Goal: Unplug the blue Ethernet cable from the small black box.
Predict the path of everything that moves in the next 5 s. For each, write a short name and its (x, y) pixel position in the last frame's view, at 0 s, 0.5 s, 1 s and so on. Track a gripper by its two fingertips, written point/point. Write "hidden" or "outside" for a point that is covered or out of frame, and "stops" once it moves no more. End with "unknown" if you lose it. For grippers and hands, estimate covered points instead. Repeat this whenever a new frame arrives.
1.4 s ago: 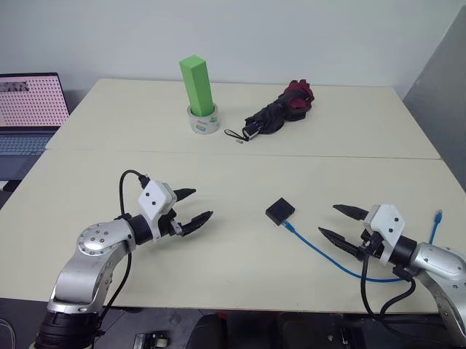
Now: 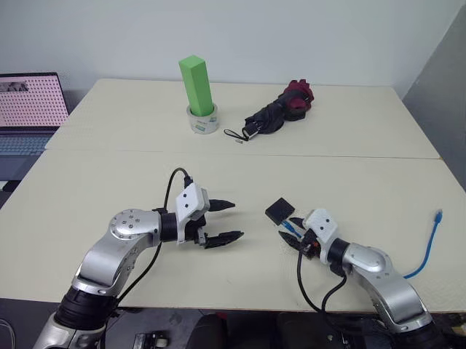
small black box: (280, 212) (274, 200) (259, 199) (253, 204) (253, 206) (255, 212) (256, 214) (256, 217) (256, 229) (237, 204) (218, 180)
blue Ethernet cable: (374, 280) (375, 268) (366, 243) (362, 239) (362, 239) (362, 245) (363, 247) (363, 252) (363, 257) (368, 248) (373, 239)
left gripper: (235, 205)/(244, 233) (239, 204)/(248, 228) (248, 197)/(254, 213) (253, 200)/(256, 208) (255, 203)/(257, 210) (257, 209)/(258, 216) (258, 211)/(258, 218) (258, 214)/(258, 221) (259, 226)/(258, 233) (238, 201)/(241, 208) (218, 176)/(223, 182)
right gripper: (288, 219)/(278, 231) (286, 208)/(283, 213) (274, 201)/(275, 209) (267, 203)/(269, 212) (269, 205)/(271, 220) (275, 209)/(272, 229) (270, 212)/(267, 229) (269, 221)/(268, 228) (269, 232)/(269, 238) (279, 208)/(274, 223) (288, 185)/(279, 207)

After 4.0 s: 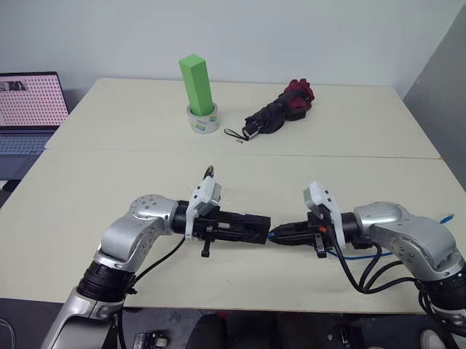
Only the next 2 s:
small black box: (256, 229) (237, 204) (218, 180) (193, 164) (186, 171)
blue Ethernet cable: (363, 257) (368, 248) (373, 239) (376, 234) (376, 234)
left gripper: (259, 226)/(258, 233) (238, 201)/(241, 208) (218, 176)/(223, 182) (191, 162)/(199, 169) (175, 180)/(195, 189)
right gripper: (269, 232)/(269, 238) (279, 208)/(274, 223) (288, 185)/(279, 207) (287, 174)/(275, 202) (285, 180)/(272, 208)

